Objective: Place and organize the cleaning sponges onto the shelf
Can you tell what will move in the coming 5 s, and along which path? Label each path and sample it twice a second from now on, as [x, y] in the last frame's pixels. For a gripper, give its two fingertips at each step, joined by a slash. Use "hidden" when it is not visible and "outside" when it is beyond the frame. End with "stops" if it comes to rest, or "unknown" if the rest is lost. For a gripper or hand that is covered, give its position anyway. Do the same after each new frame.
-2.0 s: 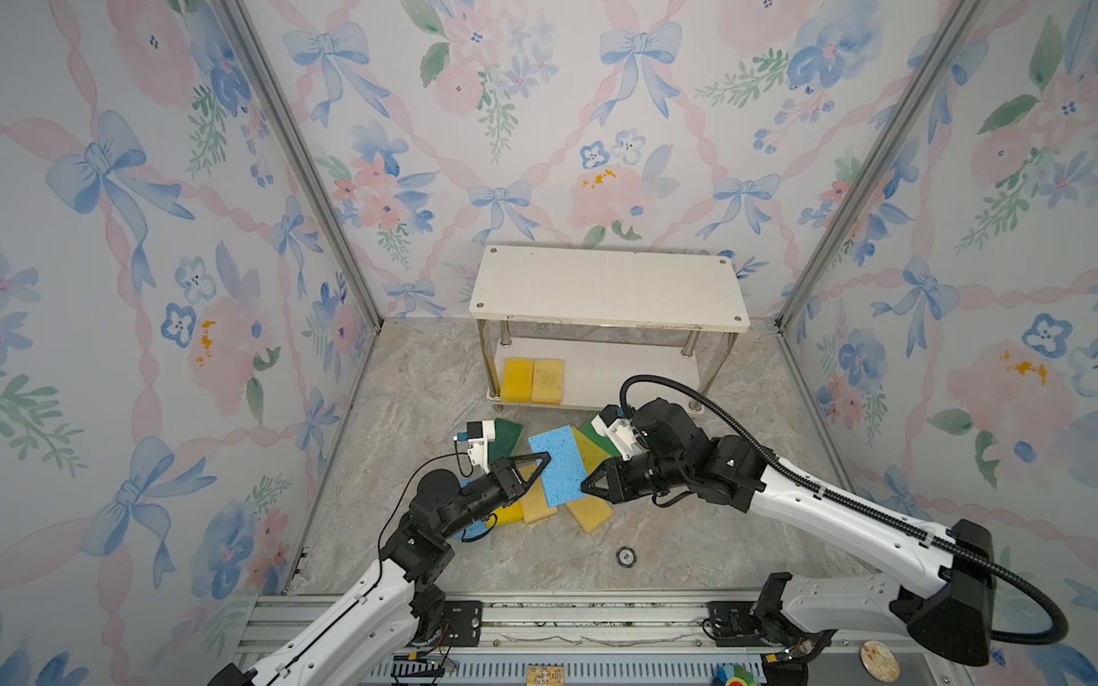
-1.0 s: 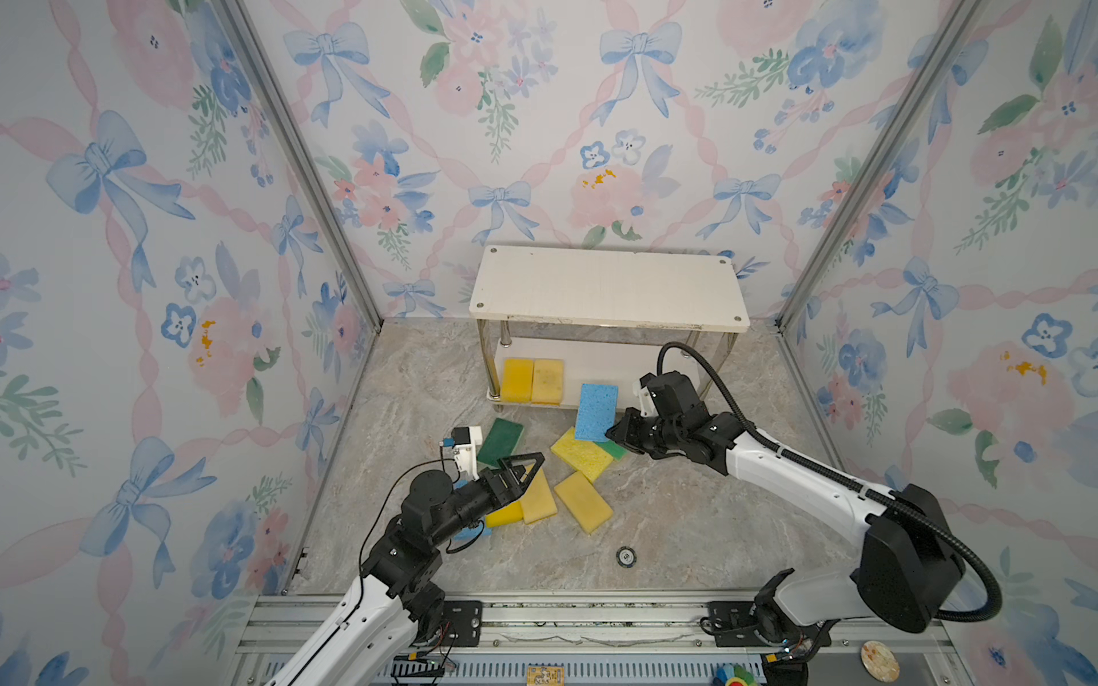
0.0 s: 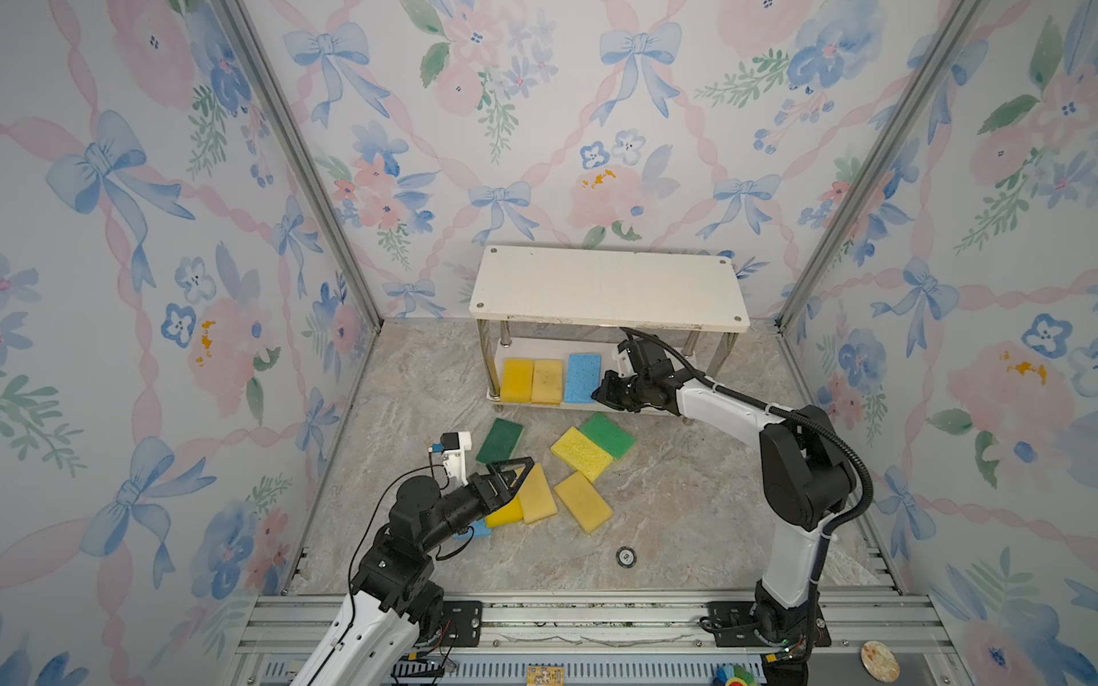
tan sponge: [583, 501] [583, 501] [583, 501] [583, 501] [583, 501] [583, 501] [583, 501] [584, 500] [585, 499] [590, 495] [600, 480]
robot's left gripper: [514, 473]/[531, 461] [513, 474]/[530, 461] [512, 474]/[530, 461] [512, 474]/[530, 461] [517, 479]/[534, 466] [544, 523]/[569, 514] [555, 534]/[578, 524] [571, 524]/[588, 516] [580, 519]/[582, 518] [582, 515]/[584, 515] [592, 502]/[593, 502]
robot's right gripper: [593, 395]/[594, 395] [590, 392]/[593, 393] [587, 393]/[600, 397] [593, 394]/[612, 399] [589, 410]/[611, 412] [615, 460]/[640, 461] [634, 473]/[661, 475] [646, 474]/[673, 477] [649, 477]/[678, 480] [635, 489]/[664, 491] [615, 489]/[637, 489]

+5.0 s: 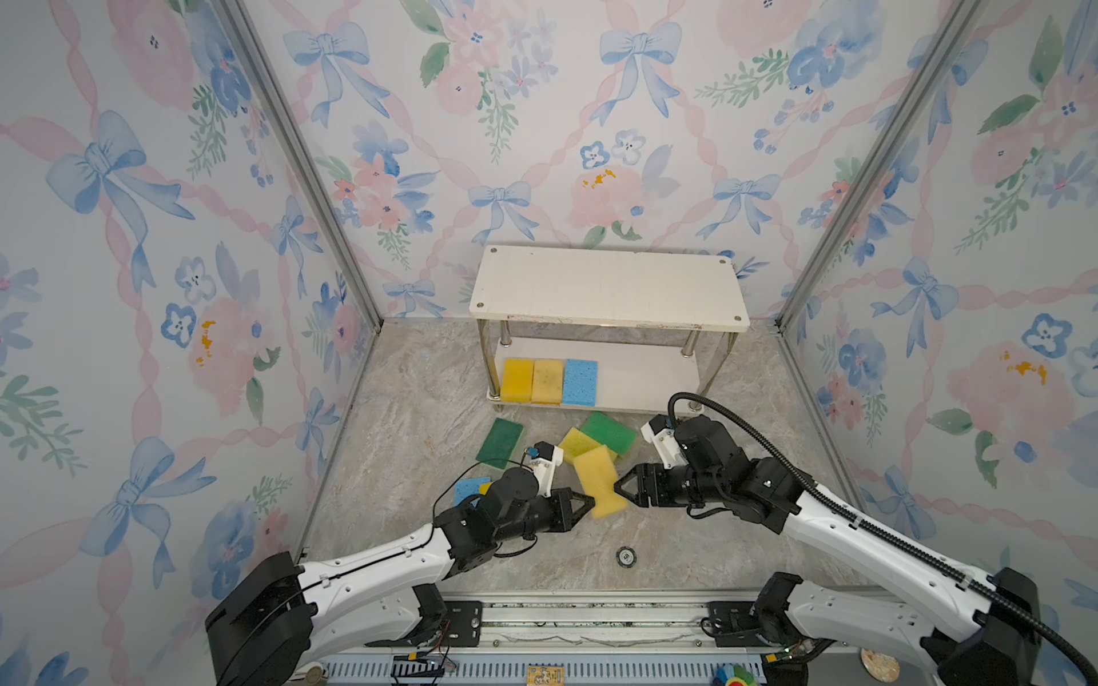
tan sponge: [600, 480] [599, 484] [595, 478] [612, 454] [630, 429] [631, 394] [612, 381] stops
robot's left gripper: [592, 502]/[593, 502] [590, 503]/[592, 503] [587, 499]/[589, 499] [578, 495]/[592, 493] [533, 467]/[554, 462] [516, 478]/[537, 469] [509, 486]/[531, 478] stops
robot's right gripper: [615, 489]/[637, 489] [611, 493]/[627, 493] [614, 493]/[620, 493] [618, 488]/[619, 488] [646, 446]/[646, 446] [644, 410]/[644, 410] [625, 395]/[625, 395] [622, 396]/[627, 398] [617, 395]/[635, 402] [609, 390]/[632, 400] [608, 379]/[629, 390]

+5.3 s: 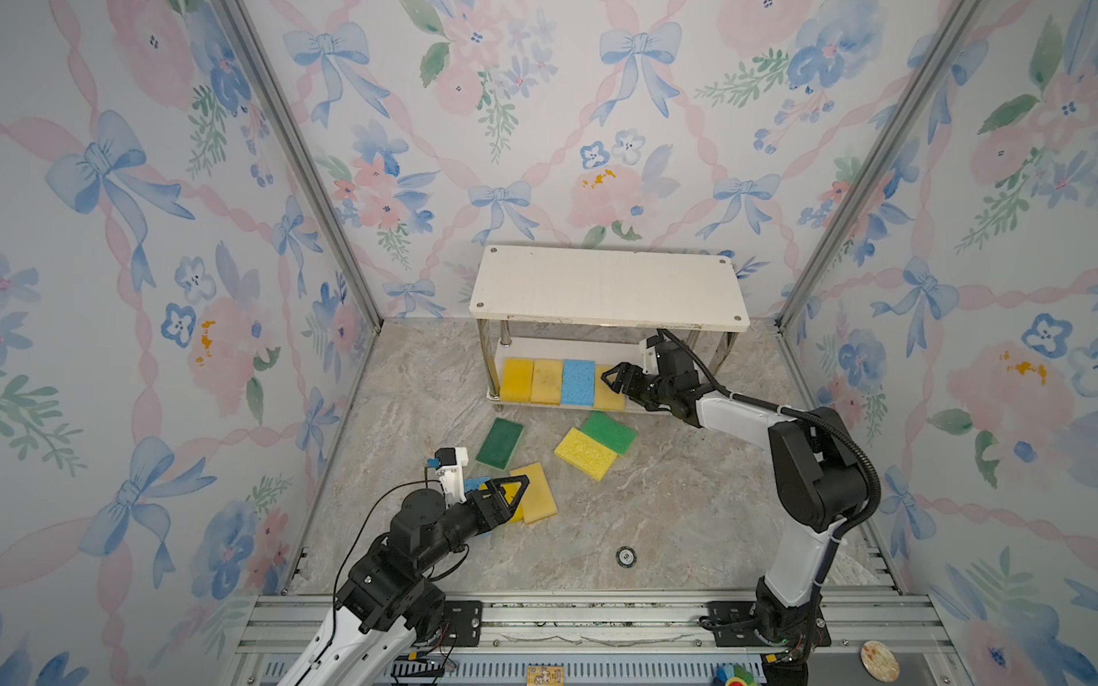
porous lemon-yellow sponge: [585, 453] [585, 453] [585, 453] [586, 453] [587, 453] [587, 453] [588, 451] [601, 479] stops
robot's left gripper: [503, 490]/[526, 479] [500, 492]/[526, 480] [496, 477]/[531, 465] [556, 490]/[578, 477] [579, 477]/[594, 466] [580, 473]/[591, 465] [583, 468]/[585, 467] [587, 504]/[588, 503] stops
robot's right gripper: [603, 376]/[623, 387] [614, 378]/[637, 387] [601, 429]/[628, 431] [637, 468]/[665, 470] [663, 470]/[691, 474] [666, 474]/[694, 478] [666, 473]/[694, 478] [648, 485]/[677, 489] [619, 484]/[641, 487] [616, 487]/[629, 489] [612, 493]/[628, 496]

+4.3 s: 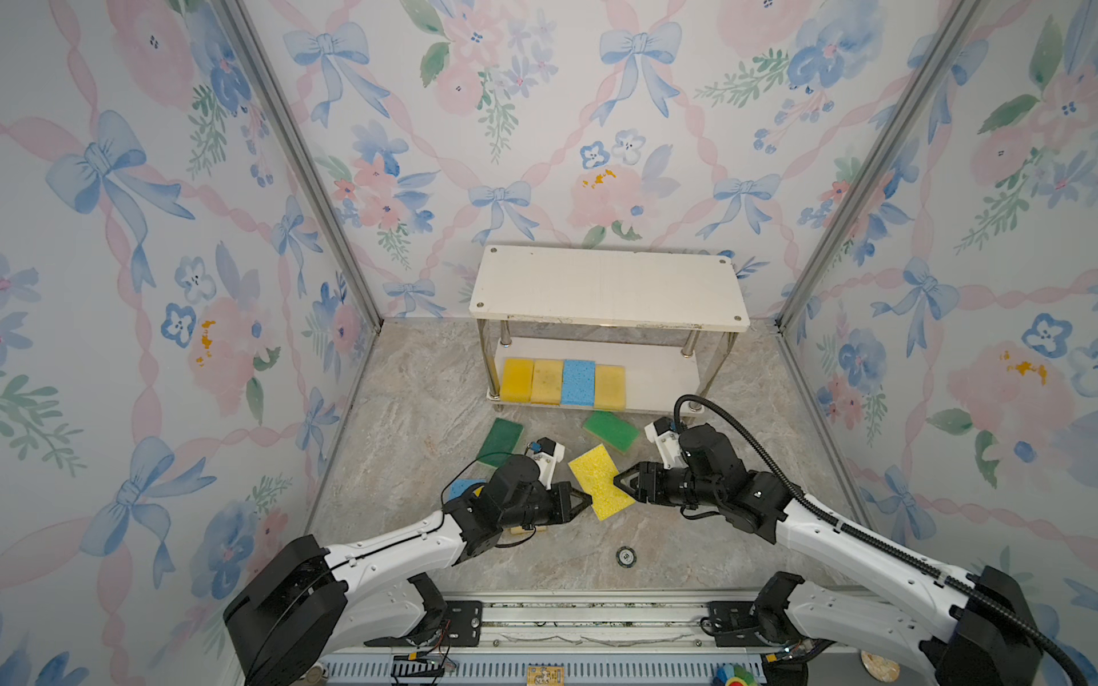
porous lemon-yellow sponge: [600, 480] [598, 479] [597, 478] [597, 476] [614, 464] [644, 436] [646, 415] [647, 395] [648, 383] stops
robot's left gripper: [589, 500]/[590, 500] [586, 496]/[587, 496] [587, 497]/[588, 496] [586, 495]/[587, 494] [577, 489]/[587, 487] [510, 461]/[532, 452] [490, 473]/[519, 462] stops
robot's right gripper: [614, 482]/[630, 485] [613, 491]/[627, 494] [609, 493]/[628, 496] [615, 492]/[625, 493] [627, 491]/[627, 491] [672, 443]/[673, 444] [666, 413]/[667, 414] [660, 399]/[661, 400] [657, 400]/[657, 400] stops

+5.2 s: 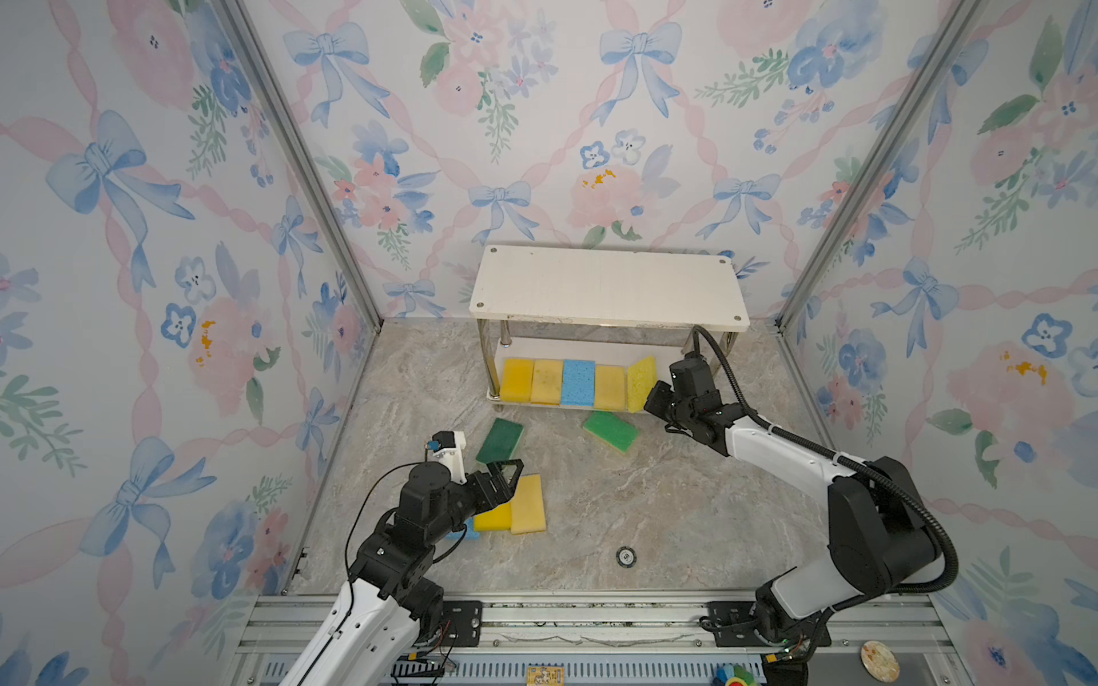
bright green sponge: [611, 430] [611, 430] [611, 430] [611, 430] [611, 430] hidden hidden [596, 447] [582, 466] [575, 474] [571, 473]
robot's left gripper: [489, 476]/[521, 463] [489, 476]/[520, 463] [489, 476]/[520, 463] [489, 476]/[520, 463] [491, 476]/[522, 464] [491, 476]/[522, 464] [491, 477]/[522, 465] [498, 482]/[526, 468] [535, 483]/[559, 470] [559, 466]/[563, 463] [556, 456]/[557, 456]
robot's right gripper: [650, 395]/[653, 397] [640, 394]/[658, 404] [637, 395]/[671, 412] [613, 413]/[651, 417] [594, 458]/[630, 443] [598, 456]/[623, 437] [609, 447]/[617, 441] [612, 469]/[612, 469] [595, 490]/[595, 489] [580, 500]/[582, 498] [608, 478]/[639, 468]

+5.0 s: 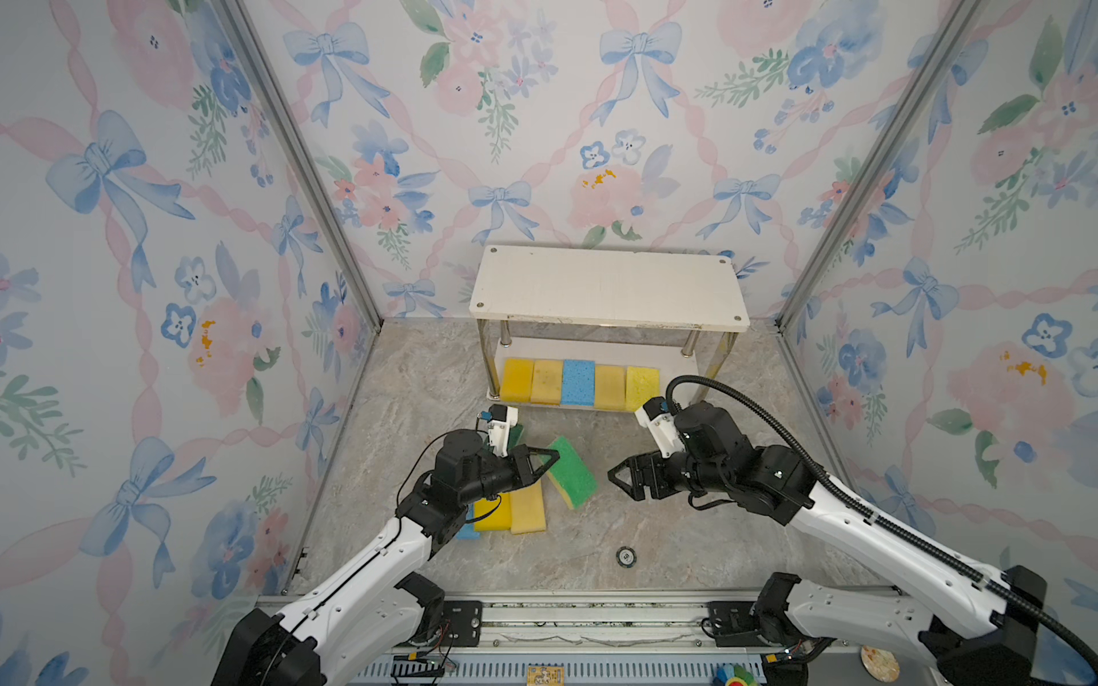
bright green sponge: [571, 473] [575, 474] [579, 475] [584, 468] [558, 384] [518, 281] [496, 283] stops
robot's left gripper: [556, 456]/[557, 456] [569, 460]/[569, 460] [568, 458]/[568, 458] [565, 456]/[569, 454] [502, 435]/[521, 435] [491, 454]/[517, 452] [492, 458]/[518, 456] [492, 462]/[519, 460] [492, 462]/[518, 460] [492, 460]/[517, 458] [494, 488]/[521, 477]
robot's right gripper: [608, 478]/[639, 468] [614, 491]/[632, 488] [598, 502]/[606, 500] [603, 496]/[604, 496] [599, 396]/[599, 396] [524, 309]/[525, 310] [501, 307]/[501, 308] [497, 298]/[504, 309] [491, 286]/[509, 311] [495, 325]/[530, 351] [623, 429]/[657, 438]

